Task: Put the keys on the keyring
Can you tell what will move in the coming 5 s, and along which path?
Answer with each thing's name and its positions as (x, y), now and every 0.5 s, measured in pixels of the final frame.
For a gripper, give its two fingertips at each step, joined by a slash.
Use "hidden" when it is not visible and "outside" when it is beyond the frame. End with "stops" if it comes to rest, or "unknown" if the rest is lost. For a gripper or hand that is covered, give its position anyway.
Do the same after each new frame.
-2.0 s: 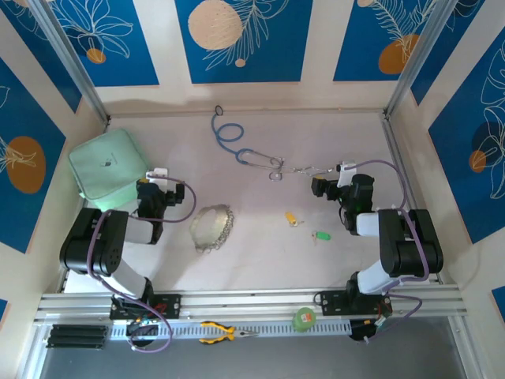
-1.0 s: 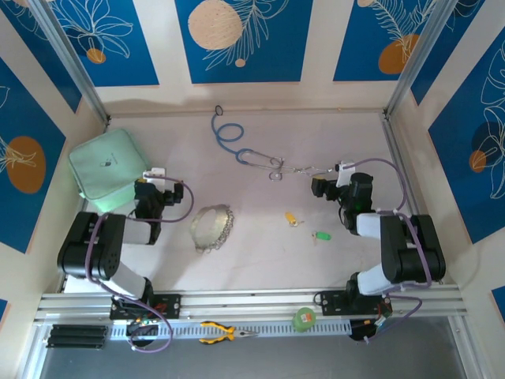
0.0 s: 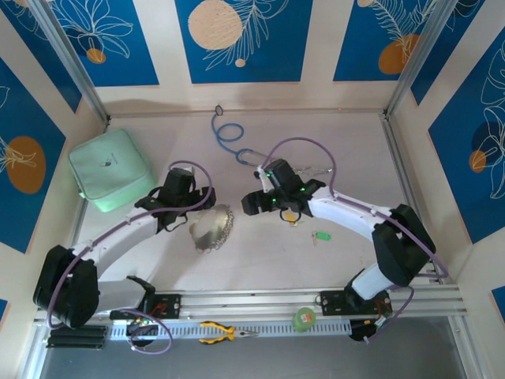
metal keyring plate with small rings: (212, 228) (212, 228) (212, 228) (212, 228) (212, 228) (212, 226) (212, 207) (222, 214) (235, 223) stops
robot's left gripper: (185, 198)/(209, 195) (178, 248)/(195, 243) (189, 248)/(198, 247) (195, 243)/(199, 243) (194, 243)/(198, 243) (195, 242)/(196, 242) (194, 213)/(194, 213) (224, 202)/(225, 202) (245, 217)/(245, 218) (249, 229)/(249, 230) (248, 221)/(248, 222)
robot's right gripper: (253, 198)/(273, 193) (243, 200)/(261, 194) (245, 200)/(263, 194) (248, 200)/(266, 194) (250, 201)/(269, 195) (251, 199)/(270, 192) (256, 190)/(275, 184) (266, 179)/(286, 171) (254, 213)/(260, 197) (244, 229)/(246, 215) (241, 216)/(246, 204)

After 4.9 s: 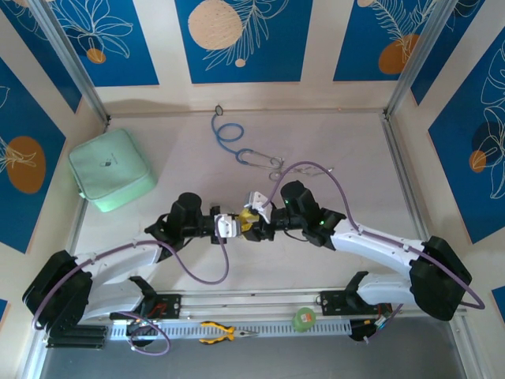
metal keyring plate with small rings: (236, 223) (236, 223) (237, 223) (238, 224) (238, 224) (242, 227) (244, 227) (245, 223) (246, 227) (247, 232) (246, 233)
robot's right gripper: (241, 218)/(246, 207) (246, 224)/(248, 211) (260, 220)/(263, 208) (257, 223)/(259, 216) (256, 221)/(256, 219) (256, 218)/(256, 218) (253, 217)/(253, 217) (251, 214)/(251, 214) (263, 208)/(265, 200) (253, 220)/(254, 213) (250, 217)/(251, 212)

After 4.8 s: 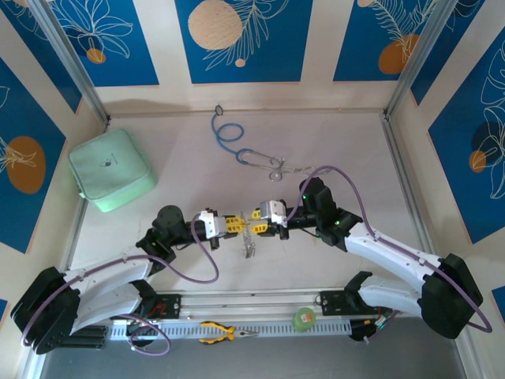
metal keyring plate with small rings: (247, 235) (245, 231) (242, 228) (241, 225) (240, 224) (239, 223) (239, 221) (239, 219) (238, 219) (239, 217) (240, 222)
key with green tag: (320, 237) (320, 237) (320, 237) (320, 237) (320, 237) (320, 237) (320, 237) (320, 236) (320, 235) (320, 235) (267, 220)
robot's left gripper: (246, 224)/(246, 225) (245, 222)/(246, 226) (245, 225)/(245, 225) (239, 203)/(239, 204) (238, 207)/(238, 207) (238, 209)/(238, 209) (238, 210)/(238, 210) stops
robot's right gripper: (251, 218)/(252, 211) (250, 214)/(250, 214) (252, 220)/(252, 213) (284, 188)/(292, 186) (310, 218)/(320, 222) (315, 218)/(325, 222) (317, 225)/(323, 227) (321, 222)/(321, 222) (318, 223)/(325, 225) (322, 224)/(322, 224) (290, 208)/(290, 208)

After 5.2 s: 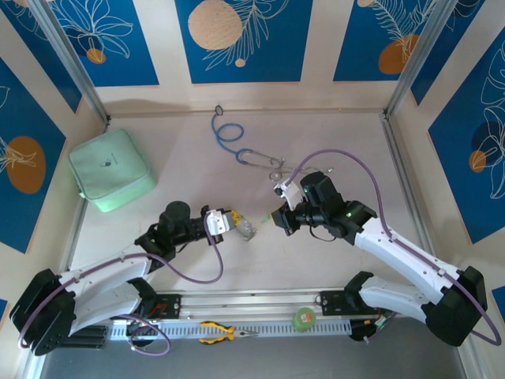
key with green tag: (267, 220) (251, 227) (250, 227) (248, 227) stops
robot's right gripper: (278, 207)/(278, 207) (257, 216)/(257, 216) (257, 220)/(257, 220) (256, 221)/(256, 221) (256, 218)/(256, 218) (257, 213)/(257, 213) (258, 216)/(258, 216) (256, 217)/(256, 217) (258, 216)/(258, 215) (257, 217)/(257, 217) (260, 215)/(265, 204)

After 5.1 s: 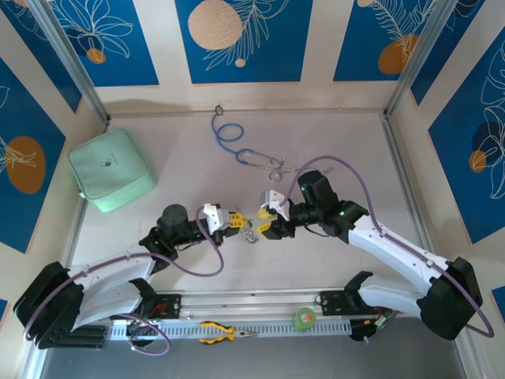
robot's right gripper: (260, 220)/(263, 209) (254, 219)/(255, 213) (256, 218)/(256, 217) (258, 214)/(258, 214) (256, 216)/(256, 212) (256, 217)/(257, 208) (254, 215)/(254, 215) (257, 216)/(257, 216) (255, 218)/(255, 217) (259, 221)/(260, 211) (258, 217)/(258, 217)

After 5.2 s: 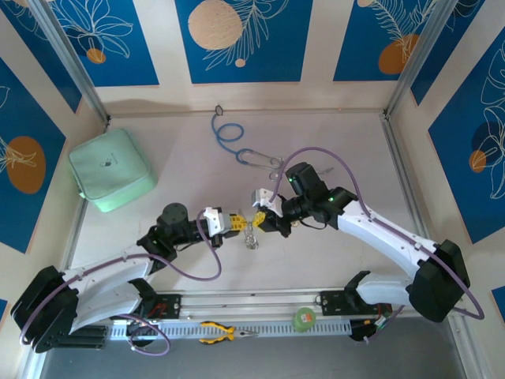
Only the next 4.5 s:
robot's right gripper: (258, 217)/(258, 217) (256, 221)/(258, 212) (253, 215)/(253, 215) (256, 214)/(256, 214) (254, 217)/(254, 217) (251, 217)/(251, 216) (254, 216)/(255, 207) stops

